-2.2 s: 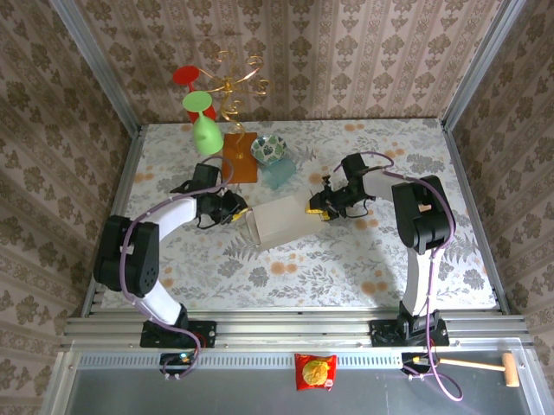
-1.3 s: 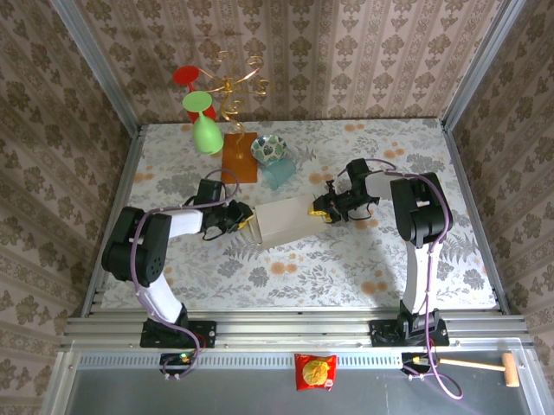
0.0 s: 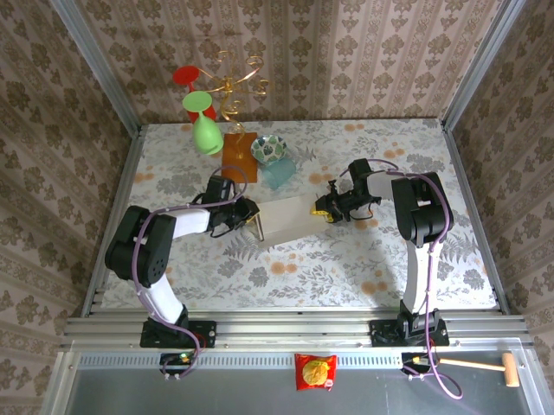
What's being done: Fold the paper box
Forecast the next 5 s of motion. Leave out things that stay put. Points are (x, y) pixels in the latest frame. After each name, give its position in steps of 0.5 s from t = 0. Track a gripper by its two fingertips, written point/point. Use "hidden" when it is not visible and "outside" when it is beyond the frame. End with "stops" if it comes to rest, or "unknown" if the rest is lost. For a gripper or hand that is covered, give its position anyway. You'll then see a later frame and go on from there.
white paper box: (292, 220) (292, 221) (290, 222) (291, 213) (288, 204) (288, 205) (284, 196) (280, 192) (278, 197) (277, 200) (280, 194)
robot's left gripper: (255, 214)/(259, 211) (255, 212)/(260, 208) (245, 207)/(251, 201) (239, 197)/(245, 188) (247, 200)/(254, 191) (249, 200)/(257, 190) (233, 199)/(239, 186) (234, 196)/(239, 171) (253, 196)/(254, 171) (262, 189)/(261, 172) (261, 183)/(261, 176)
robot's right gripper: (312, 214)/(315, 218) (311, 215)/(314, 218) (310, 215)/(313, 219) (309, 206)/(313, 211) (308, 199)/(311, 204) (308, 199)/(311, 204) (307, 193)/(310, 199) (308, 194)/(310, 200) (299, 196)/(302, 202) (299, 193)/(302, 199) (301, 187)/(304, 194)

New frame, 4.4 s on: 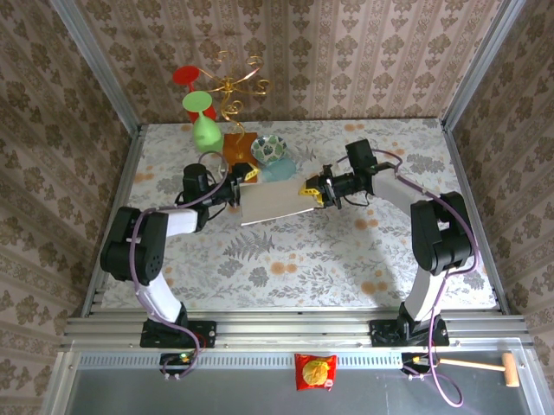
white paper box: (277, 201) (279, 195) (281, 190) (282, 199) (279, 210) (279, 215) (279, 216) (281, 220) (285, 224) (287, 227) (288, 229)
robot's left gripper: (261, 191)/(260, 171) (261, 184)/(261, 177) (261, 179)/(261, 173) (259, 195)/(258, 188) (256, 212)/(255, 205) (256, 219)/(255, 211) (257, 219)/(256, 211) (256, 223)/(254, 205) (191, 145)/(210, 127) (233, 183)/(245, 184) (254, 213)/(266, 222)
robot's right gripper: (299, 194)/(302, 201) (301, 188)/(304, 195) (300, 183)/(304, 193) (315, 178)/(321, 196) (316, 204)/(331, 197) (312, 215)/(317, 188) (300, 225)/(298, 205) (299, 221)/(298, 213) (309, 227)/(309, 219) (313, 233)/(313, 226) (311, 235)/(311, 228)

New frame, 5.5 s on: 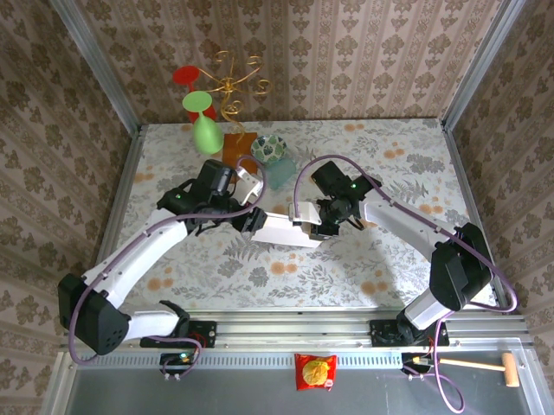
white paper box: (289, 230) (289, 228) (291, 229) (298, 231) (301, 231) (302, 230) (302, 230) (302, 230) (301, 230) (300, 231) (297, 229)
robot's left gripper: (255, 212)/(265, 219) (260, 212)/(266, 216) (261, 216)/(263, 217) (268, 222)/(268, 222) (269, 221)/(269, 221) (269, 221)/(269, 221) (269, 220)/(269, 220) (269, 220)/(269, 220) (269, 220)/(269, 220) (267, 220)/(267, 220) (263, 217)/(263, 217)
robot's right gripper: (311, 235)/(310, 228) (310, 234)/(310, 227) (309, 233)/(310, 226) (307, 234)/(309, 219) (315, 201)/(325, 188) (343, 208)/(351, 206) (340, 208)/(346, 206) (338, 209)/(345, 206) (341, 208)/(341, 208) (338, 210)/(338, 210) (334, 211)/(334, 211)

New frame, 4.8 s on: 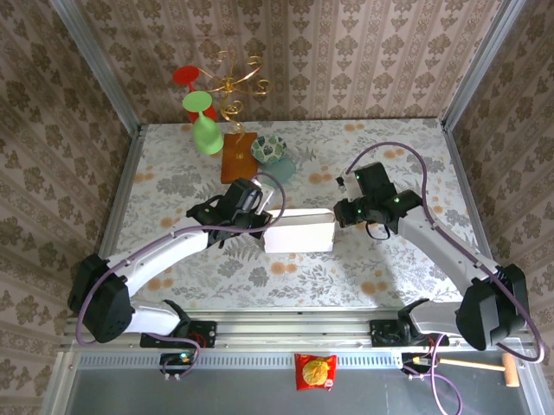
robot's left gripper: (265, 218)/(265, 218) (261, 216)/(261, 216) (261, 216)/(261, 216) (261, 217)/(261, 217) (260, 217)/(262, 217) (253, 216)/(264, 219) (242, 214)/(253, 213) (248, 219)/(257, 221) (254, 225)/(261, 228) (256, 220)/(261, 221) (258, 221)/(259, 221)

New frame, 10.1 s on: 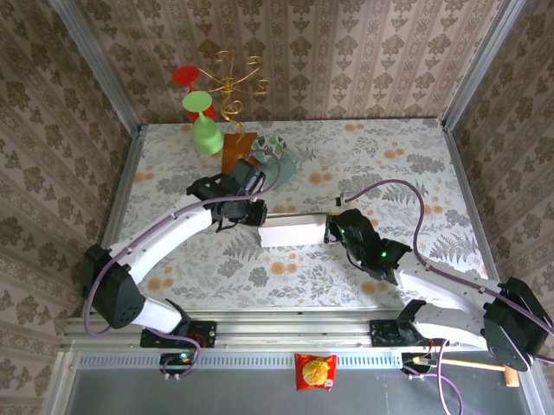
robot's right gripper: (330, 216)/(331, 216) (330, 216)/(331, 216) (330, 215)/(330, 215) (330, 215)/(331, 215) (329, 214)/(330, 214) (329, 214)/(330, 214) (329, 214)/(329, 214) (330, 215)/(330, 215) (329, 218)/(332, 219) (333, 211)/(345, 219) (306, 203)/(315, 226)

